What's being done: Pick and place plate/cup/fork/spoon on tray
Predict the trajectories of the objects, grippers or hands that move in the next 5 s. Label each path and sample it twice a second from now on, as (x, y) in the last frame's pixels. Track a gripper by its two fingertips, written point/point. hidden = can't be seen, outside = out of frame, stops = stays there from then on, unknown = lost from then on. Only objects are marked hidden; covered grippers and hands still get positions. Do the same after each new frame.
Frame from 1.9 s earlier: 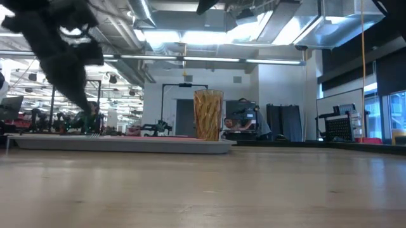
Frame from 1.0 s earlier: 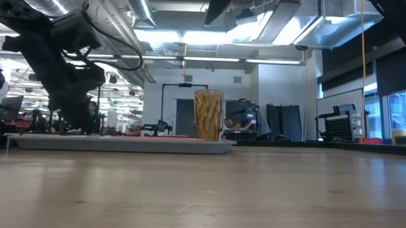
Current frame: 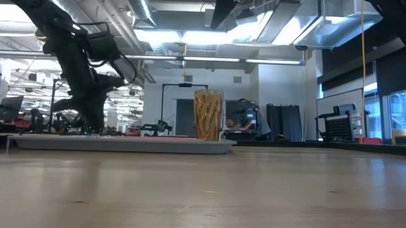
robot's left gripper: (104, 126)/(104, 126) (95, 139)/(95, 139) (100, 142)/(100, 142) (107, 140)/(107, 140) (103, 140)/(103, 140) (103, 140)/(103, 140) (100, 148)/(100, 148) (100, 144)/(100, 144) (95, 145)/(95, 145) (120, 134)/(120, 134) (138, 86)/(138, 86)
robot's right gripper: (211, 29)/(211, 29) (211, 29)/(211, 29) (211, 29)/(211, 29) (211, 29)/(211, 29) (211, 29)/(211, 29) (210, 28)/(210, 28) (210, 28)/(210, 28) (210, 28)/(210, 28) (210, 28)/(210, 28) (210, 28)/(210, 28) (229, 35)/(229, 35)

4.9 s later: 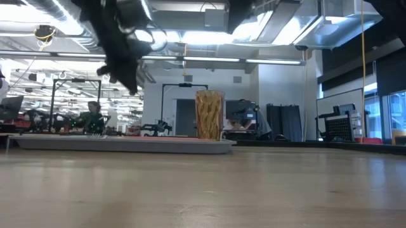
robot's left gripper: (137, 94)/(137, 94) (146, 58)/(146, 58) (152, 33)/(152, 33) (152, 33)/(152, 33) (152, 33)/(152, 33) (152, 34)/(152, 34) (151, 34)/(151, 34) (120, 48)/(120, 48) (99, 98)/(99, 98) (81, 134)/(81, 134) (68, 149)/(68, 149)
robot's right gripper: (228, 33)/(228, 33) (225, 89)/(225, 89) (215, 132)/(215, 132) (214, 138)/(214, 138) (223, 141)/(223, 141) (215, 149)/(215, 149) (201, 142)/(201, 142) (206, 120)/(206, 121) (207, 128)/(207, 128) (209, 148)/(209, 148) (213, 153)/(213, 153)

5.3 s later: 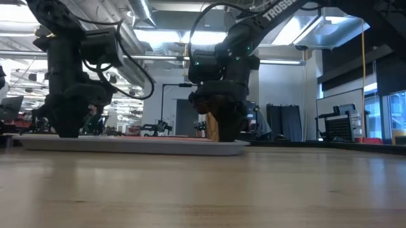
gray tray: (130, 146) (133, 147) (137, 149) (140, 150) (143, 151) (145, 151) (149, 151) (156, 152) (164, 152) (178, 153) (178, 153)
pink plate: (163, 139) (166, 139) (169, 140) (171, 140) (174, 141) (176, 141) (180, 141) (187, 141) (195, 141) (205, 142) (205, 142)
amber textured cup: (219, 116) (226, 115) (233, 115) (237, 114) (240, 114) (240, 114) (244, 114) (250, 113) (256, 112) (263, 112) (258, 112)
metal fork: (101, 137) (100, 137) (98, 138) (95, 138) (94, 139) (95, 139) (98, 139) (104, 139) (110, 139) (117, 139) (117, 139)
robot's left gripper: (72, 148)/(72, 148) (63, 150)/(63, 150) (55, 158)/(55, 158) (40, 158)/(40, 158) (47, 155)/(47, 155) (63, 116)/(63, 116) (48, 125)/(48, 125) (38, 139)/(38, 139) (53, 139)/(53, 139) (60, 137)/(60, 137) (86, 90)/(86, 90)
robot's right gripper: (224, 156)/(224, 156) (235, 159)/(235, 159) (254, 162)/(255, 162) (266, 166)/(266, 166) (273, 159)/(273, 159) (255, 124)/(255, 124) (267, 146)/(267, 147) (281, 158)/(281, 159) (299, 159)/(299, 159) (299, 153)/(299, 153) (282, 106)/(282, 106)

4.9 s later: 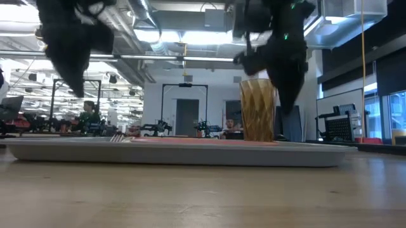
robot's left gripper: (80, 103)/(80, 103) (107, 42)/(107, 42) outside outside outside (89, 1)/(89, 1) (101, 26)/(101, 26) (98, 48)/(98, 48) stops
robot's right gripper: (285, 119)/(285, 119) (286, 49)/(286, 50) outside outside outside outside (333, 10)/(333, 10) (330, 45)/(330, 45) (330, 49)/(329, 50) stops

